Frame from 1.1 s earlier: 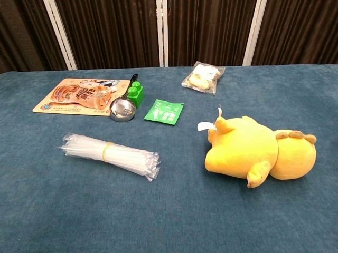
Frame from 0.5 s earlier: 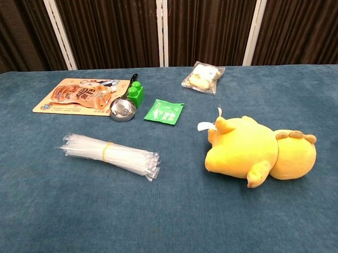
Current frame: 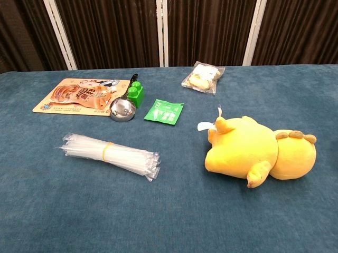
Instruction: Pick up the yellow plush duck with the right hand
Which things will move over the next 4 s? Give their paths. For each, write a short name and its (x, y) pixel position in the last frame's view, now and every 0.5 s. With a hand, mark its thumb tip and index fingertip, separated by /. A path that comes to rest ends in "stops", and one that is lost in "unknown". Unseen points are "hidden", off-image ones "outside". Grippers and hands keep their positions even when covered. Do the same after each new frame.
yellow plush duck: (259, 151) (259, 151) (259, 151) (259, 151) (265, 147) (260, 138) (260, 140) (264, 141) (278, 132)
right robot hand: outside outside (259, 137)/(233, 105) (250, 150)/(230, 119) (264, 155)/(247, 121) (279, 138)/(261, 107) (260, 144)/(243, 111) (261, 153)/(244, 120) (290, 136)/(273, 104)

